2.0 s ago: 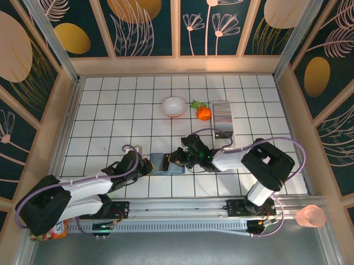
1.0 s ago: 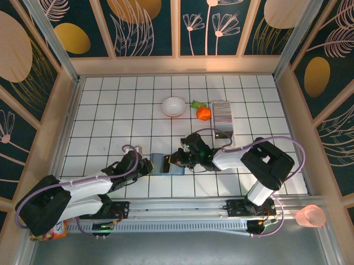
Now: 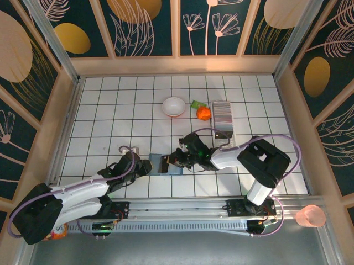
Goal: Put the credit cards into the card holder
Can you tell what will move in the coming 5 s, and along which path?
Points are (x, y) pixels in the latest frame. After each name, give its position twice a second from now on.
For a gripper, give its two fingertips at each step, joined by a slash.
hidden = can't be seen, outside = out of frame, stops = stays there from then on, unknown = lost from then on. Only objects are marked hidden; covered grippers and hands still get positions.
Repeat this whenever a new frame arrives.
robot's right gripper: (169, 161)/(169, 161) (167, 162)/(167, 162) (166, 162)/(166, 162) (164, 162)/(164, 162) (164, 160)/(165, 161) (163, 158)/(167, 159) (166, 160)/(167, 160) (165, 161)/(167, 161) (160, 161)/(162, 162) (161, 161)/(165, 162) (171, 168)/(177, 169)

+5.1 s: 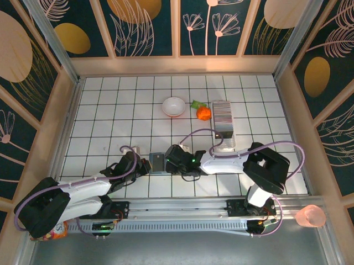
blue card holder: (166, 163) (166, 163) (166, 163) (166, 163) (166, 163) (166, 163) (166, 164) (166, 164) (165, 165) (162, 165) (159, 166)
black credit card: (158, 163) (158, 163) (158, 163) (158, 163) (158, 163) (158, 163) (158, 164) (158, 164) (157, 165) (154, 165) (151, 166)
robot's left gripper: (149, 165)/(149, 165) (149, 165)/(149, 165) (149, 165)/(149, 165) (149, 165)/(149, 165) (149, 165)/(149, 165) (149, 165)/(149, 165) (149, 166)/(149, 166) (149, 166)/(149, 166) (149, 167)/(149, 167) (141, 167)/(142, 166) (132, 167)/(135, 165)
robot's right gripper: (170, 167)/(177, 169) (164, 165)/(171, 166) (158, 163)/(165, 165) (147, 159)/(154, 161) (161, 162)/(168, 164) (171, 166)/(178, 168) (168, 164)/(177, 167) (160, 162)/(168, 165) (154, 162)/(163, 164) (149, 162)/(157, 165) (146, 164)/(153, 167)

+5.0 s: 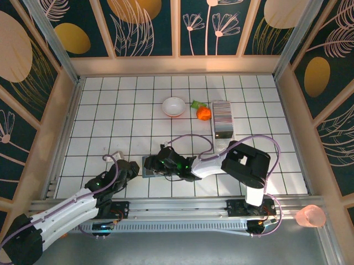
blue card holder: (159, 166) (159, 166) (159, 166) (159, 166) (160, 166) (164, 165) (171, 165) (175, 165) stops
black credit card: (151, 166) (151, 166) (151, 166) (151, 166) (151, 166) (156, 166) (163, 165) (166, 166) stops
robot's left gripper: (132, 167)/(136, 165) (118, 161)/(124, 156) (112, 159)/(122, 152) (133, 165)/(144, 160) (142, 168)/(150, 165) (145, 167)/(151, 165) (156, 166)/(161, 165) (155, 165)/(160, 163) stops
robot's right gripper: (146, 164)/(153, 167) (135, 159)/(143, 162) (133, 135)/(142, 138) (194, 95)/(206, 93) (218, 124)/(228, 110) (226, 134)/(230, 119) (226, 136)/(227, 120) (224, 136)/(224, 120) (221, 134)/(220, 120) (222, 134)/(221, 126) (222, 132)/(222, 128)

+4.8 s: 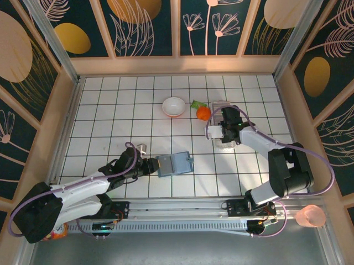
black credit card: hidden hidden hidden hidden (200, 133) (182, 159) (178, 162) stops
robot's right gripper: (222, 133)/(221, 129) (222, 131)/(222, 130) (223, 131)/(223, 131) (217, 134)/(217, 134) (201, 132)/(201, 132) (183, 157)/(183, 157) (181, 161)/(181, 161) stops

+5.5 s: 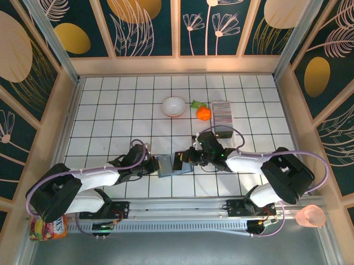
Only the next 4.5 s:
black credit card: (178, 161) (176, 163) (176, 164) (176, 163) (173, 165) (172, 165) (171, 166) (170, 167) (168, 168) (168, 168)
robot's right gripper: (182, 158)/(182, 158) (180, 160)/(180, 160) (179, 162)/(179, 162) (180, 161)/(180, 161) (177, 162)/(177, 162) (175, 163)/(175, 163) (174, 163)/(174, 163) (174, 164)/(174, 164) (171, 165)/(171, 165) (171, 164)/(171, 164)

